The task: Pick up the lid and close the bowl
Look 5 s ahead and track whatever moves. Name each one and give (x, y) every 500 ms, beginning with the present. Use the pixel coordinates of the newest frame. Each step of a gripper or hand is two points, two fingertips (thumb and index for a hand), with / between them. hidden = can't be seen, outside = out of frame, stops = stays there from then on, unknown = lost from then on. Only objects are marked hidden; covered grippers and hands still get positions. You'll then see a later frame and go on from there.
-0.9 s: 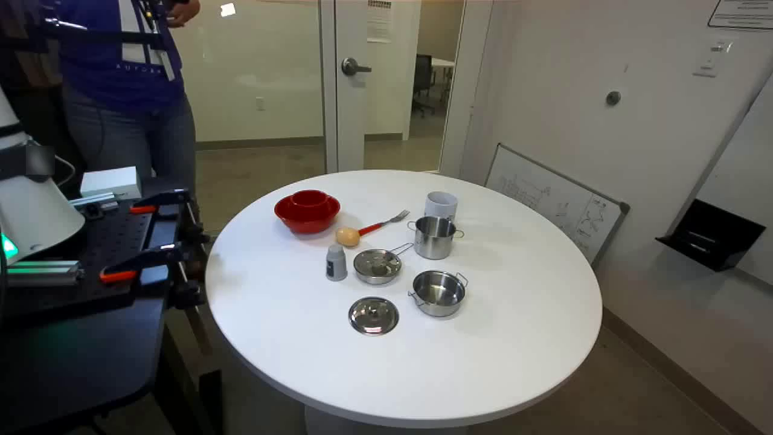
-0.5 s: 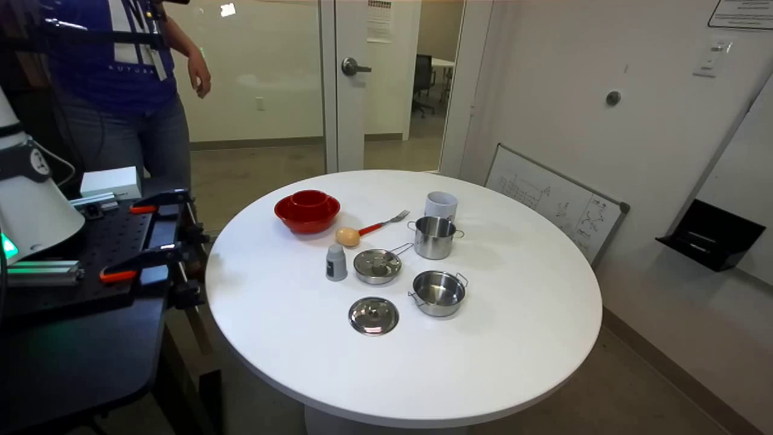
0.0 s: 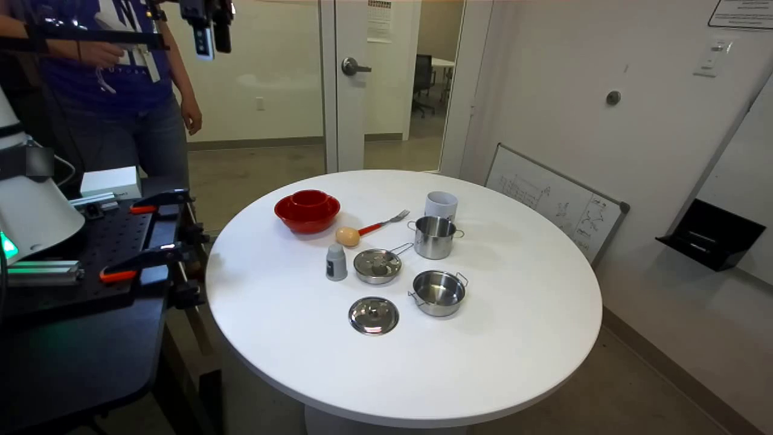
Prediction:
human hand (as seen in image) on the left: (117, 46)/(124, 53) (164, 75)/(174, 82) (165, 89)/(178, 97) (14, 1)/(22, 8) (14, 12)/(23, 21) (16, 8)/(24, 16) (18, 7)/(25, 15) (20, 14)/(27, 22) (21, 24)/(29, 31) stops
gripper: (207, 56)/(224, 51) (259, 148)/(268, 138) (310, 202)/(315, 190) (321, 216)/(325, 203) (323, 229)/(329, 213) (338, 257)/(346, 236) (344, 276)/(361, 251) (346, 296)/(368, 271) (354, 310)/(375, 285) (358, 320)/(377, 298) (367, 319)/(375, 309)

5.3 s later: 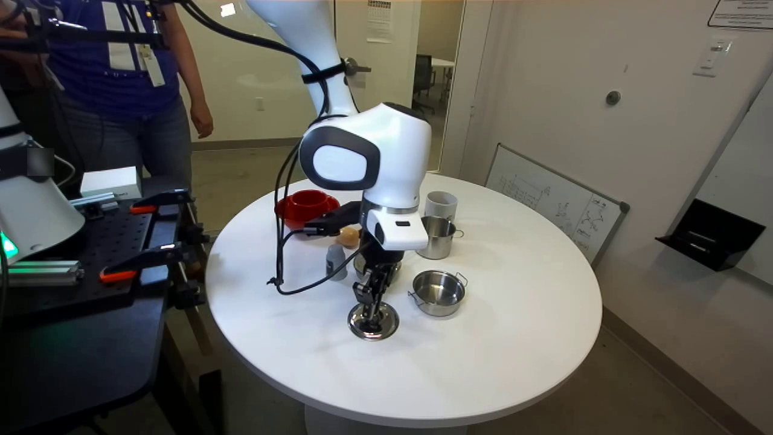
round steel lid: (373, 320) (373, 318) (383, 285) (394, 250) (407, 224) (424, 224) (438, 232) (444, 233) stops
human hand (as seen in image) on the left: (22, 30)/(30, 36) (17, 20)/(27, 27) (21, 14)/(31, 21) (26, 8)/(35, 14) (61, 3)/(71, 10) (150, 3)/(162, 10) (167, 4)/(180, 8) (162, 2)/(174, 7) (148, 0)/(160, 5) (122, 0)/(135, 4) (89, 0)/(103, 2)
gripper: (369, 317)/(373, 311) (368, 315)/(373, 310) (374, 287)/(378, 282) (392, 242)/(391, 238) (408, 218)/(404, 215) (428, 222)/(423, 219) (441, 231)/(435, 229) (449, 230)/(443, 228) (449, 229)/(443, 227) (448, 228)/(442, 226) (452, 231)/(434, 222)

